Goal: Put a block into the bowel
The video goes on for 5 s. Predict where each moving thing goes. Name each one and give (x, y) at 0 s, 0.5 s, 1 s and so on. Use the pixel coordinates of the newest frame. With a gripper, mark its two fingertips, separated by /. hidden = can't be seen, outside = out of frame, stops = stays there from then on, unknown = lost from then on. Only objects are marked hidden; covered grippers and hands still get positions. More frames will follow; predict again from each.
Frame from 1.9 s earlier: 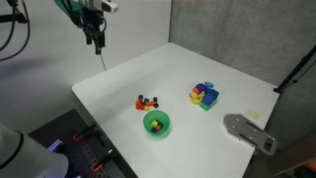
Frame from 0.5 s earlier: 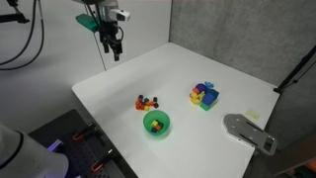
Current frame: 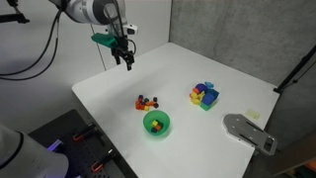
gripper: (129, 70)/(119, 65) (136, 78)/(126, 74) (140, 83)/(130, 79) (142, 86)/(132, 82) (141, 93)/(131, 89) (143, 96)/(133, 92) (145, 97)/(135, 93) (144, 97)/(139, 95) (145, 93)/(145, 93) (146, 93)/(139, 91) (144, 97)/(133, 95)

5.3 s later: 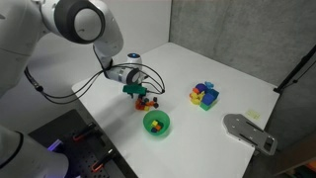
small dark blue block: (140, 96) (140, 95) (140, 95) (140, 95) (140, 95) (140, 95) (142, 94) (149, 94) (158, 94) (160, 103) (159, 117)
gripper: (142, 99)/(133, 98) (139, 99)/(137, 99) (142, 98)/(137, 98) (145, 97)/(135, 96) (145, 96)/(134, 95) (142, 97)/(138, 96) (144, 96)/(140, 95) (151, 92)/(148, 91) (161, 93)/(157, 92) (165, 106)/(160, 105) (158, 116)/(153, 114)

